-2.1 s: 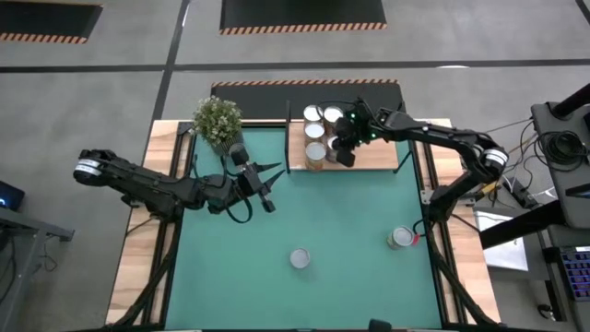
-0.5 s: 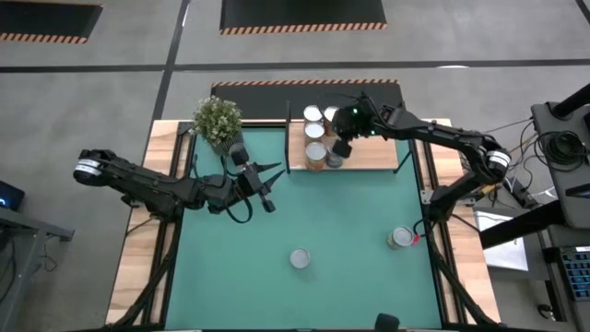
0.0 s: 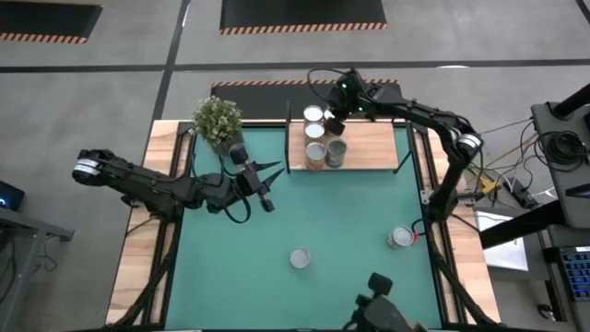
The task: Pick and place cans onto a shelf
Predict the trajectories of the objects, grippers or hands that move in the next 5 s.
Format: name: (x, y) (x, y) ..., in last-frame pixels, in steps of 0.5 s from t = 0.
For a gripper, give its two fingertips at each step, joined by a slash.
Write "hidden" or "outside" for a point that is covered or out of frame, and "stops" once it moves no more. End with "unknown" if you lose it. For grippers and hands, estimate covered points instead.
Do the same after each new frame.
brown-label can: (332, 123) (333, 128) (334, 132) stops
robot's right gripper: (330, 110)/(330, 110) (334, 118)/(334, 118) (333, 122)/(333, 122) (334, 123)/(334, 123) (333, 128)/(333, 128) (333, 126)/(333, 126) (333, 127)/(333, 127) (333, 129)/(333, 129) (335, 127)/(335, 127) (333, 123)/(333, 123) (329, 124)/(329, 124)

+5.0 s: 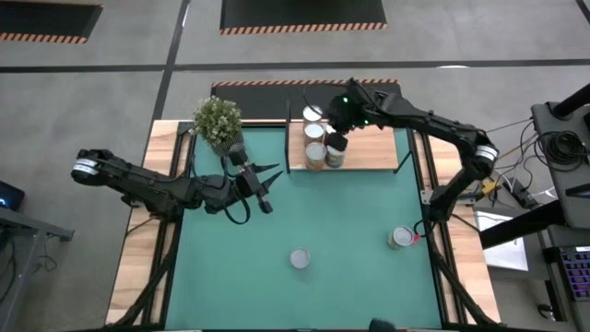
robot's left gripper: (279, 165)/(282, 170) (273, 175)/(275, 180) (248, 167)/(251, 169) (245, 167)/(247, 167) (239, 172)/(250, 174) (231, 167)/(248, 170) (230, 164)/(248, 166) (231, 163)/(248, 164) (234, 163)/(244, 163) (237, 172)/(242, 174) (229, 158)/(229, 158)
robot's right gripper: (329, 124)/(329, 124) (323, 169)/(323, 169) (337, 177)/(337, 177) stops

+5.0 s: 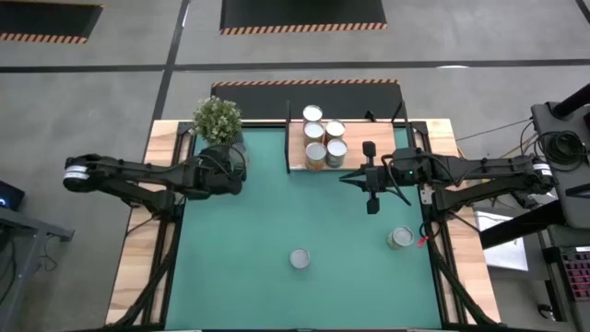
robot's left gripper: (229, 158)/(229, 158) (237, 156)/(237, 156) (238, 152)/(238, 152) (243, 158)/(243, 158) (245, 158)/(245, 158) (239, 167)/(243, 169) (231, 162)/(251, 165) (230, 158)/(249, 162) (232, 161)/(251, 164) (231, 158)/(249, 159) (235, 158)/(248, 159)

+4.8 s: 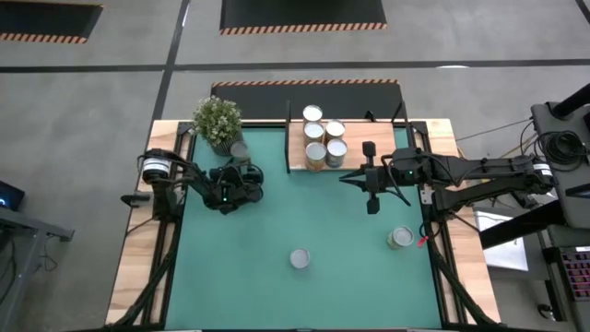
green-label can: (241, 154) (248, 153) (264, 152) (276, 152) hidden hidden hidden hidden hidden (268, 171) (273, 197)
robot's left gripper: (234, 158)/(249, 159) (240, 161)/(252, 162) (249, 156)/(258, 158) (261, 155)/(268, 159) (262, 155)/(266, 157) (256, 151)/(261, 153) (251, 150)/(266, 155) (251, 153)/(265, 157) (250, 156)/(263, 160) (265, 169)/(277, 183) (278, 210)/(280, 231)
robot's right gripper: (339, 179)/(339, 179) (339, 179)/(339, 179) (340, 179)/(340, 179) (340, 177)/(340, 177) (340, 177)/(340, 177) (340, 177)/(340, 177) (340, 177)/(340, 177) (341, 178)/(341, 178) (341, 178)/(341, 178) (340, 182)/(340, 182) (336, 196)/(336, 196)

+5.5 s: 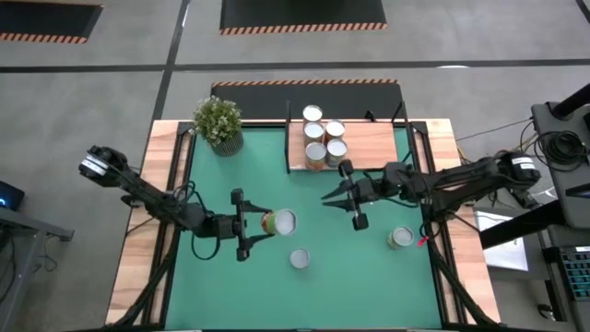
green-label can: (278, 222) (279, 217) (280, 212) (281, 208) (282, 206) (287, 201) (315, 175) (358, 129) (362, 131) (360, 136) (360, 136)
robot's left gripper: (271, 213)/(273, 233) (270, 206)/(273, 225) (274, 204)/(278, 223) (273, 201)/(278, 220) (273, 202)/(278, 220) (271, 196)/(278, 216) stops
robot's right gripper: (322, 202)/(322, 199) (313, 214)/(307, 192) (292, 220)/(284, 195) (283, 222)/(275, 198) (289, 219)/(282, 198) (289, 213)/(285, 194) (318, 189)/(316, 171) (358, 134)/(365, 121) (360, 138)/(368, 128) (354, 137)/(362, 127) (352, 138)/(362, 125)

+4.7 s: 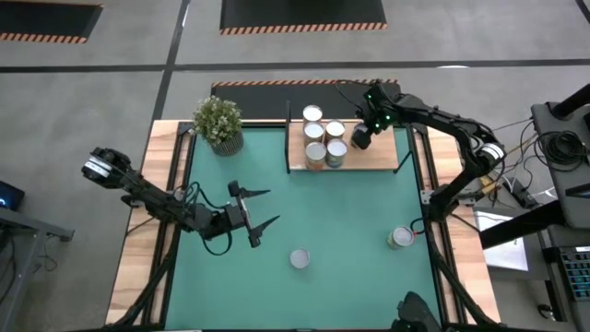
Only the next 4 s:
robot's right gripper: (353, 139)/(362, 128) (352, 132)/(362, 120) (362, 138)/(370, 126) (367, 147)/(368, 146) (362, 138)/(362, 138) (361, 137)/(362, 137) (360, 164)/(360, 164) (380, 224)/(380, 224) (405, 233)/(406, 233)

